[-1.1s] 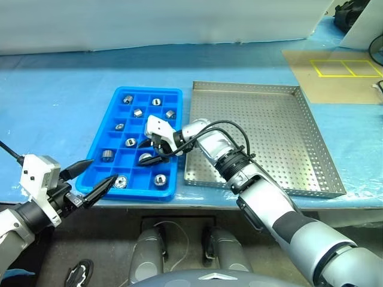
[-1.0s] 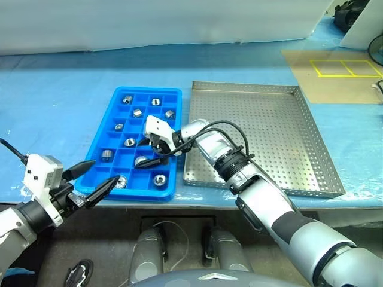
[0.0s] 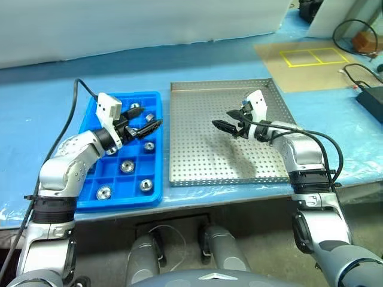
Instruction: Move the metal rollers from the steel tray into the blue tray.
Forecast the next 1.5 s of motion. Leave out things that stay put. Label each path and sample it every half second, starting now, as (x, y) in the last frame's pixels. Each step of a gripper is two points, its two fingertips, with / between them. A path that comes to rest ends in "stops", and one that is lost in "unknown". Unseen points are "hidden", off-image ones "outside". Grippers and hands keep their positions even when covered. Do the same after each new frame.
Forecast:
metal roller: (127, 167) (116, 170) (123, 167) (132, 162)
left gripper: (144, 109)/(162, 121) (150, 113)/(167, 126) (146, 120)/(162, 134) (144, 117)/(162, 130)
right gripper: (226, 112)/(212, 122) (220, 109)/(204, 117) (213, 106)/(197, 115) (211, 106)/(195, 114)

